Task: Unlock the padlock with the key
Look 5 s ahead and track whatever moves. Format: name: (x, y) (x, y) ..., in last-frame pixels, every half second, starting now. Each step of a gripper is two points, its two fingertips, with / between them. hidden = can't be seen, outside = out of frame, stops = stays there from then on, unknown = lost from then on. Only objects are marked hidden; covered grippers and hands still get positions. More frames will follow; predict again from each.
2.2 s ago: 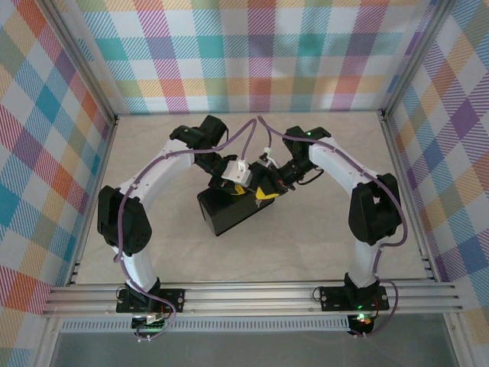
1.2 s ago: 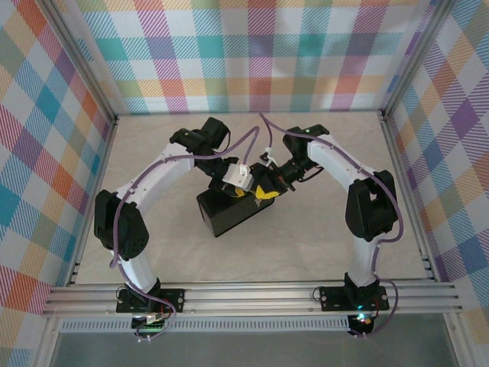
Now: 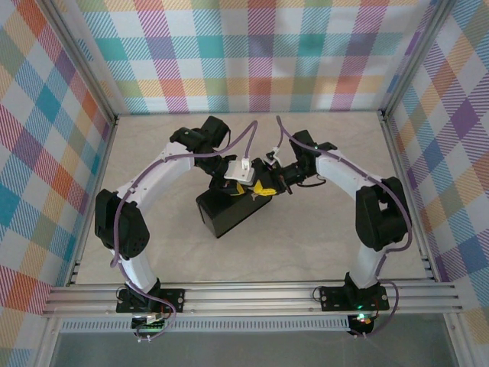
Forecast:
robot's right gripper: (255, 192)/(255, 192) (247, 190)/(247, 190) (256, 183)/(259, 186) (265, 183)/(268, 185) (261, 185)/(263, 186) (259, 186)/(259, 186) (258, 184)/(261, 186) (269, 184)/(272, 181) (262, 181)/(264, 174) (258, 187)/(259, 180) (256, 186)/(257, 183)

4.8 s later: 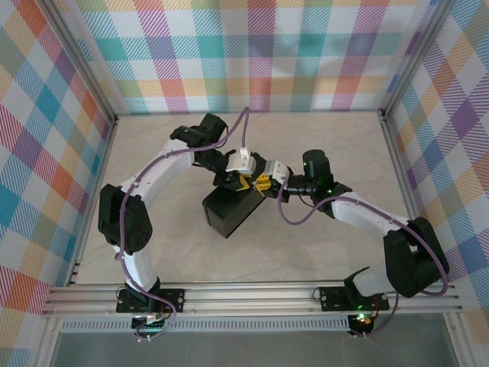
robot's left gripper: (249, 180)/(248, 186) (248, 181)/(247, 187) (247, 180)/(246, 186) (246, 182)/(245, 188) (248, 183)/(247, 188) (248, 182)/(247, 189) (252, 170)/(250, 185) (228, 146)/(246, 163) (183, 151)/(211, 147) (169, 173)/(195, 160) (176, 188)/(202, 176)
robot's right gripper: (256, 187)/(257, 182) (255, 187)/(255, 183) (253, 184)/(253, 184) (252, 186)/(252, 186) (246, 185)/(246, 185) (259, 185)/(263, 183) (258, 186)/(262, 183) (252, 186)/(258, 173) (246, 190)/(250, 175) (244, 191)/(246, 177) (243, 189)/(245, 177)

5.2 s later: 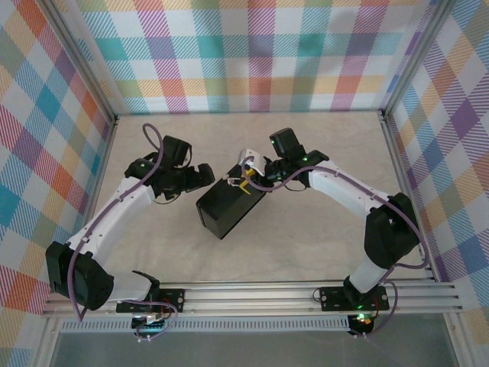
black tin box with Starry Night lid: (233, 197) (232, 197) (232, 196) (233, 192) (233, 190) (235, 189) stops
robot's left gripper: (182, 189)/(208, 179) (183, 191)/(210, 182) (185, 191)/(212, 183) (190, 189)/(216, 181) (192, 189)/(217, 180) (194, 187)/(218, 179) (203, 187)/(227, 179) (206, 184)/(230, 176) (199, 183)/(222, 174) stops
robot's right gripper: (241, 187)/(243, 180) (241, 187)/(243, 182) (237, 181)/(241, 180) (237, 177)/(242, 178) (237, 174)/(242, 176) (237, 173)/(241, 175) (240, 166)/(246, 170) (246, 162)/(255, 164) (245, 187)/(252, 174) (250, 189)/(253, 172) (250, 190)/(252, 173)

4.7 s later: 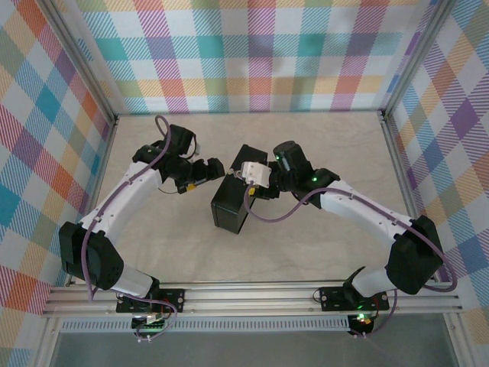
black tin box with Starry Night lid: (238, 188) (235, 187) (234, 186) (233, 183) (233, 180) stops
small black padlock: (244, 177) (241, 174) (239, 174) (238, 171) (238, 168) (238, 167) (238, 167) (238, 167) (238, 167) (238, 167) (235, 164)
robot's left gripper: (196, 185)/(220, 175) (197, 185)/(220, 175) (198, 188)/(221, 179) (197, 190)/(220, 181) (197, 190)/(220, 182) (197, 191)/(220, 183) (197, 193)/(220, 185) (197, 192)/(220, 185) (197, 192)/(220, 185) (197, 192)/(220, 185) (200, 196)/(222, 188)
robot's right gripper: (250, 188)/(253, 171) (248, 187)/(250, 173) (246, 185)/(247, 171) (241, 186)/(242, 170) (241, 176)/(243, 166) (244, 170)/(246, 164) (242, 169)/(245, 166) (241, 170)/(247, 161) (239, 173)/(246, 162) (241, 171)/(245, 166) (238, 165)/(243, 164)

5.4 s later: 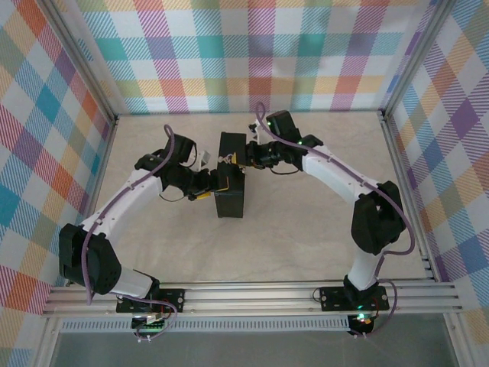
black tin box with Starry Night lid: (231, 174) (228, 171) (226, 168) stops
small black padlock: (234, 161) (228, 157) (224, 153) (222, 150) (223, 145) (241, 140) (288, 170) (311, 191) stops
small silver keys on ring: (243, 169) (238, 166) (234, 162) (232, 160) (231, 156) (244, 150) (286, 179) (308, 201) stops
robot's left gripper: (211, 194)/(226, 187) (221, 193)/(233, 188) (206, 180)/(218, 172) (191, 151)/(207, 139) (194, 145)/(209, 134) (192, 145)/(210, 134) (175, 158)/(196, 146) (167, 184)/(190, 172) (163, 189)/(187, 177) stops
robot's right gripper: (234, 161)/(238, 162) (228, 158)/(233, 158) (225, 154)/(229, 155) (224, 152)/(228, 153) (221, 147)/(226, 148) (229, 142)/(234, 143) (296, 164)/(301, 166) (303, 185)/(315, 189) (250, 161)/(274, 157) (223, 171)/(247, 163) (215, 167)/(239, 159)

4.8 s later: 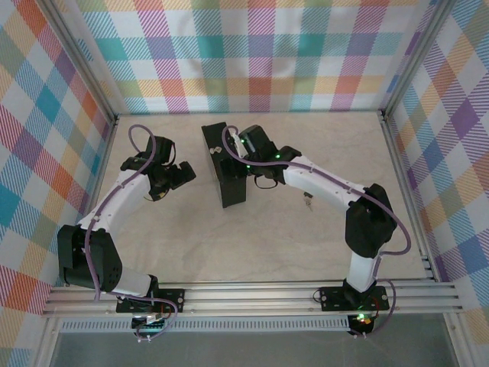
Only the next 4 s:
black tin box with Starry Night lid: (225, 164) (224, 164) (231, 164) (238, 164) (243, 169) (248, 174) stops
robot's left gripper: (164, 191)/(188, 177) (164, 191)/(188, 177) (165, 191)/(188, 178) (181, 183)/(205, 173) (201, 179)/(224, 170) (202, 181)/(224, 172) (173, 169)/(199, 160) (146, 191)/(173, 186) (153, 182)/(179, 178)
robot's right gripper: (220, 171)/(243, 163) (215, 172)/(239, 164) (216, 171)/(239, 166) (242, 164)/(258, 172) (251, 180)/(264, 190) (256, 181)/(272, 189) (292, 175)/(316, 175) (323, 176)/(348, 178) (322, 178)/(346, 179)

